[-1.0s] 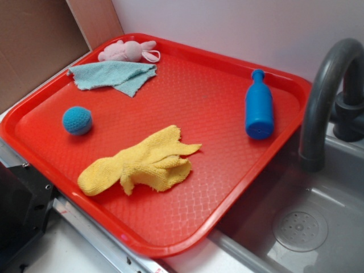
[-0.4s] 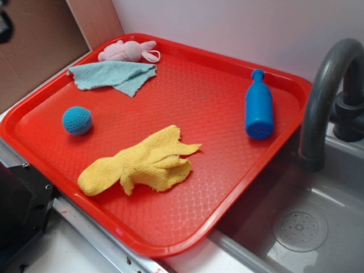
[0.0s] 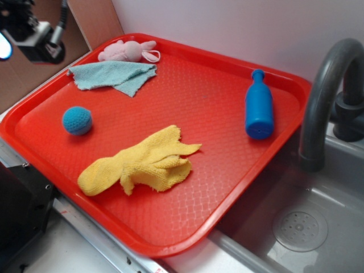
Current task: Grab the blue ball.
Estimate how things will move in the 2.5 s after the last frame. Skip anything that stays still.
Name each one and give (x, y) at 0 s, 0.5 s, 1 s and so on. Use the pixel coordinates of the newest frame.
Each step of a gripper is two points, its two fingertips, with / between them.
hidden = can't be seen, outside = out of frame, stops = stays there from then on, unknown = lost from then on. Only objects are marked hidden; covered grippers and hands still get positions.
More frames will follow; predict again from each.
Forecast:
blue crochet ball: (77, 121) (77, 121) (77, 121) (76, 121) (70, 121) (66, 85)
robot's right gripper: (12, 53)/(55, 52) (43, 82)/(86, 83) (55, 110)/(96, 112) (64, 123)/(102, 125) (66, 123)/(94, 123) (74, 77)/(95, 77)

